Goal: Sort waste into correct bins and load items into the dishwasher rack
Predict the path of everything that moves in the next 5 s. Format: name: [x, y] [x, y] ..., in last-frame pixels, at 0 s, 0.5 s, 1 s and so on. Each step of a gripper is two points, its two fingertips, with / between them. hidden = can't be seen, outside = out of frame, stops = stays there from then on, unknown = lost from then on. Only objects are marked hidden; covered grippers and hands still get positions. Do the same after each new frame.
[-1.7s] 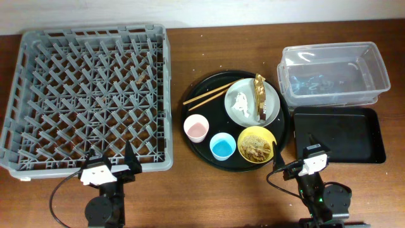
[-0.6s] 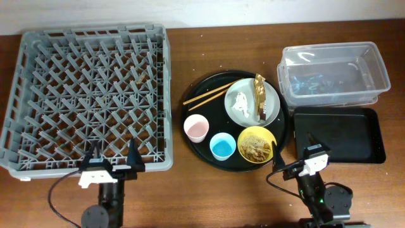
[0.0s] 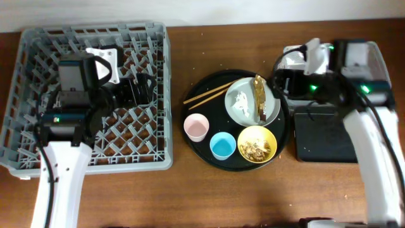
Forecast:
gold wrapper: [260, 98] hidden hidden hidden [320, 83] [320, 83] [320, 83] [320, 83] hidden hidden hidden
crumpled white napkin: [241, 104] [241, 104] [241, 104] [241, 104] hidden [343, 91] [343, 91] [343, 91] hidden hidden hidden
blue cup: [223, 146] [223, 146] [223, 146] [223, 146] [223, 146] [223, 146] [207, 129] [180, 99] [157, 96] [135, 92] [81, 133]
robot's left gripper: [121, 83]/[153, 80] [124, 88]/[155, 84] [125, 88]/[155, 84] [125, 88]/[155, 84] [125, 88]/[155, 84] [125, 88]/[155, 84] [130, 89]/[159, 84] [168, 93]/[169, 97] [170, 96]/[167, 99] [118, 105]/[133, 97] [72, 139]/[92, 117]
robot's right gripper: [268, 83]/[296, 84] [259, 105]/[264, 106] [325, 70]/[326, 71] [236, 90]/[252, 90] [311, 60]/[313, 61] [260, 106]/[275, 108] [237, 141]/[237, 141] [198, 89]/[198, 89] [188, 83]/[188, 83] [215, 85]/[228, 81] [223, 94]/[242, 91]

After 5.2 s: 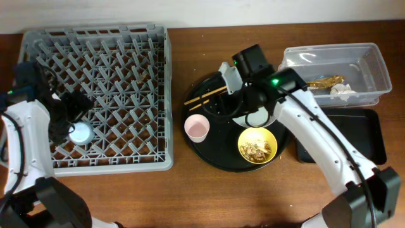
pink cup: [197, 128] [204, 127] [196, 92] [190, 89] [109, 124] [115, 132] stops
yellow bowl: [257, 145] [257, 145] [257, 145] [257, 145] [257, 145] [257, 145] [259, 146] [301, 123] [325, 115] [305, 118] [243, 150]
food scraps: [256, 149] [256, 149] [256, 149] [256, 149] [256, 149] [256, 149] [259, 151] [307, 130] [325, 133] stops
robot's left gripper: [69, 133]/[90, 108] [105, 101]/[131, 91] [179, 90]/[178, 93] [184, 97]/[191, 97] [98, 130]/[116, 119] [110, 102]/[137, 89] [114, 78]/[145, 75] stops
robot's right gripper: [208, 114]/[228, 108] [212, 122]/[213, 122] [206, 83]/[206, 83] [219, 79]/[225, 71] [230, 99]/[248, 96] [226, 107]/[244, 104] [233, 142]/[248, 141] [285, 111]/[285, 111] [324, 108]/[324, 108] [320, 112]/[320, 112] [224, 154]/[237, 146]

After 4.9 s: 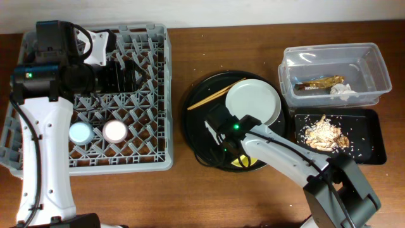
yellow bowl: [244, 151] [242, 146] [242, 146] [242, 146] [242, 146] [247, 146] [251, 146] [256, 146] stops
wooden chopstick: [216, 94] [216, 94] [216, 94] [217, 94] [217, 94] [195, 92] [173, 90] [151, 89] hidden hidden [159, 100]
wooden chopstick: [216, 96] [216, 96] [216, 96] [216, 96] [216, 96] [216, 101] [216, 106] [216, 110] [217, 111] [219, 111] hidden
grey plate: [252, 103] [252, 103] [252, 103] [252, 103] [252, 103] [252, 104] [252, 105] [252, 106] [252, 106] [252, 106] [258, 110]
robot's left gripper: [114, 78]/[144, 75] [126, 75]/[155, 75] [198, 92]/[205, 98] [209, 86]/[215, 92] [213, 86]/[218, 91] [212, 88]/[217, 92] [213, 108]/[213, 108] [152, 77]/[152, 77] [184, 87]/[199, 90] [211, 118]/[214, 120] [152, 92]/[153, 92]
robot's right gripper: [222, 155]/[225, 154] [248, 98]/[268, 99] [269, 103]/[303, 109] [268, 106]/[302, 111] stops

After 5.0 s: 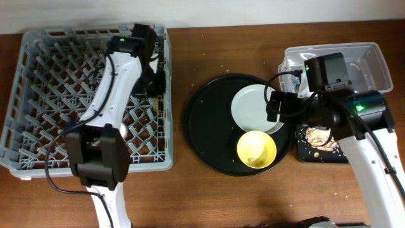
yellow bowl: [256, 149] [244, 141] [232, 133] [108, 86] [92, 92] [96, 96] [96, 96] [96, 96] [99, 97] [104, 98] [104, 98]
grey plate: [258, 110] [258, 110] [258, 110] [258, 110] [258, 110] [258, 107] [216, 96] [143, 84] [100, 75] [107, 69] [95, 67]
robot's left gripper: [152, 92]/[153, 92] [203, 104]/[218, 108] [235, 150]/[235, 150] [72, 73]/[72, 73] [87, 91]/[99, 94] [228, 100]/[242, 102] [224, 111]/[224, 111] [89, 71]/[89, 71] [93, 81]/[113, 79] [77, 92]/[86, 74] [71, 83]/[71, 83]

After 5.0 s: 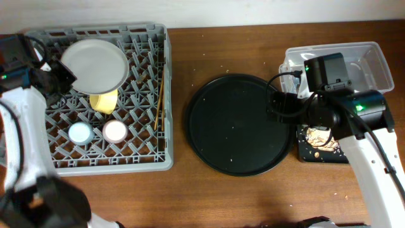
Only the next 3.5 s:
grey plate: [95, 67] hidden [153, 92] stops
robot's left gripper: [71, 83]/[71, 83] [107, 75]/[107, 75] [56, 93]/[98, 76] [69, 160]/[110, 143] [69, 161]/[111, 144] [69, 161]/[111, 144] [78, 151]/[110, 136] [89, 151]/[120, 141]
robot's right gripper: [268, 109]/[302, 115] [268, 109]/[302, 114] [269, 96]/[303, 102] [268, 96]/[304, 91] [279, 141]/[314, 133] stops

